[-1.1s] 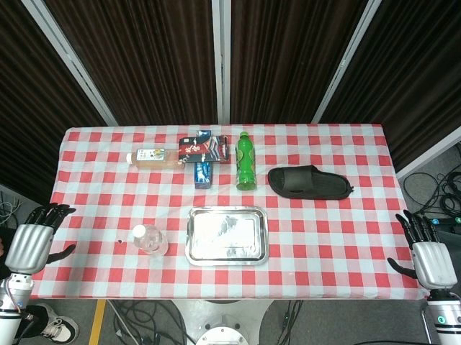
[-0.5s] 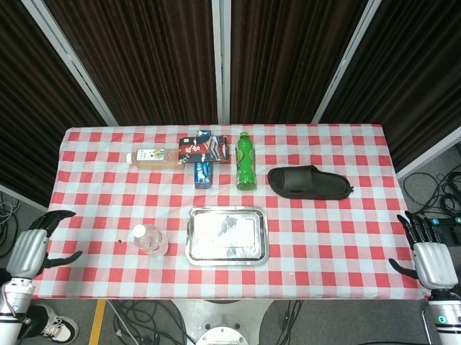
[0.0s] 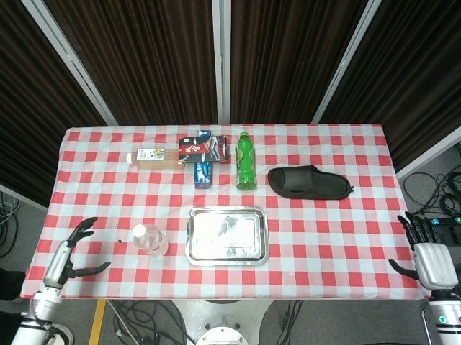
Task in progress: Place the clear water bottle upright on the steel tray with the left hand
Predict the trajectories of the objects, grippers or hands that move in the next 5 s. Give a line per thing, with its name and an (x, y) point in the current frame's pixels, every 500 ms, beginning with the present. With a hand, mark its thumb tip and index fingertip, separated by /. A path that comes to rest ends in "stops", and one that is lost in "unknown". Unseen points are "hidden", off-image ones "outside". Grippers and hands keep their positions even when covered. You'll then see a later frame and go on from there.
clear water bottle: (151, 240) (151, 240) (151, 240) (152, 238) (153, 215) (151, 201) (159, 179) (164, 181) (157, 177) (154, 179) (187, 203)
left robot hand: (110, 263)/(97, 218) (139, 258)/(128, 213) (152, 258)/(145, 213) (156, 246)/(152, 218) (159, 222)/(155, 197) (159, 208)/(150, 178) (166, 186)/(161, 158) (171, 187)/(164, 159) (165, 181)/(154, 154) (160, 184)/(154, 157) (193, 209)/(190, 183)

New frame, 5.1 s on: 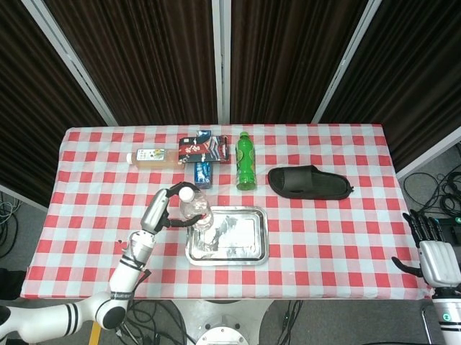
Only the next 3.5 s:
clear water bottle: (196, 208) (205, 225) (206, 231) (207, 237) (207, 237) (209, 233) stops
left robot hand: (202, 216)/(200, 190) (211, 228)/(207, 203) (212, 234)/(209, 210) (212, 243)/(210, 218) (212, 248)/(210, 217) (211, 241)/(207, 199) (186, 210)/(176, 161) (151, 178)/(137, 129)
right robot hand: (392, 257)/(403, 213) (392, 257)/(403, 212) (390, 258)/(400, 214) (391, 259)/(400, 214) (391, 258)/(401, 213) (392, 257)/(401, 212) (389, 258)/(398, 214) (386, 261)/(393, 216)

